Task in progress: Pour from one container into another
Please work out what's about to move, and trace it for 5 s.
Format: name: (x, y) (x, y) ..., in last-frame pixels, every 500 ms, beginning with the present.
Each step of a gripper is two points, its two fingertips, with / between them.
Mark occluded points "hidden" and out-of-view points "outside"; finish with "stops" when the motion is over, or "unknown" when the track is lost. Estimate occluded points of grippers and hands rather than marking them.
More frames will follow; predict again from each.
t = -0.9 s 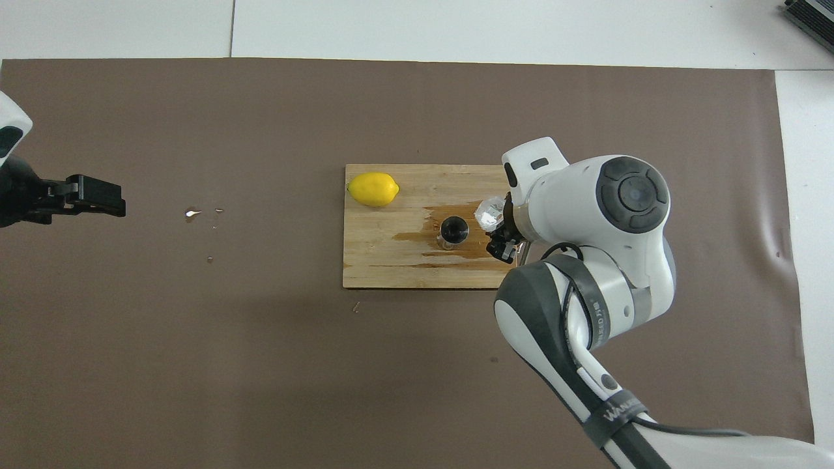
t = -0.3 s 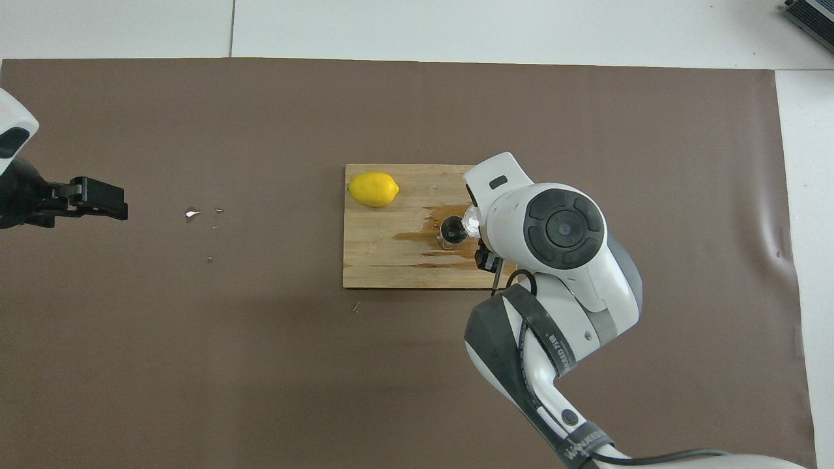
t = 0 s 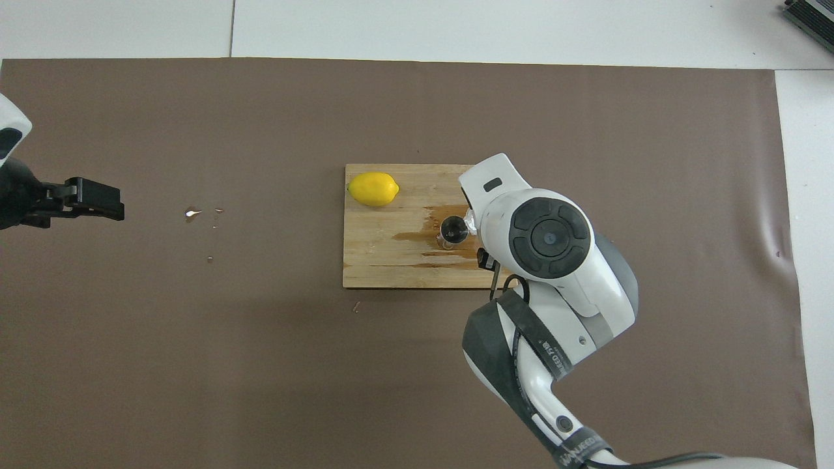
small clear glass cup: (474, 221) hidden hidden hidden hidden hidden hidden hidden (508, 198) (552, 199) (566, 211)
robot's right gripper: (495, 205)/(488, 232) (493, 209)/(485, 236) (494, 210)/(487, 237) (494, 210)/(487, 237) (494, 210)/(487, 237) (494, 207)/(486, 234) (490, 204)/(482, 231) (500, 193)/(495, 221) (536, 181)/(533, 209) (544, 186)/(542, 212) (559, 201)/(556, 225)

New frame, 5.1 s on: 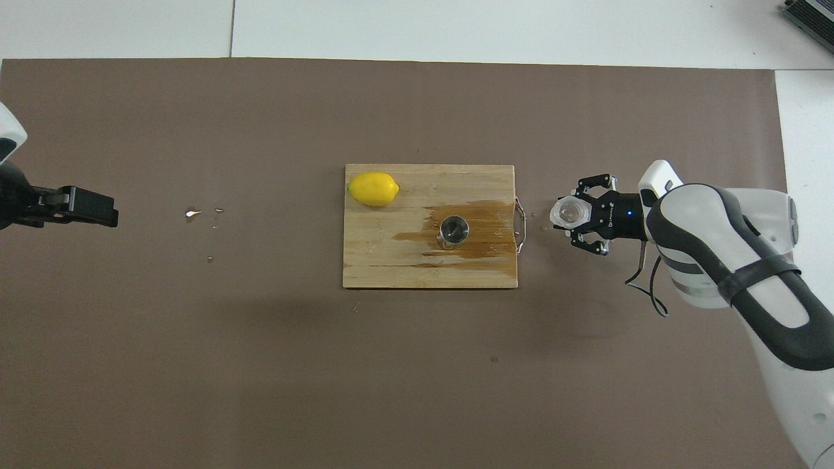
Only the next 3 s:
small clear glass cup: (568, 214) (585, 218) stops
robot's right gripper: (560, 204)/(558, 227) (576, 205)/(574, 230) (591, 192)/(587, 237) (606, 195)/(597, 241) (636, 205)/(612, 242) (667, 232)/(624, 249) (681, 249)/(624, 250)

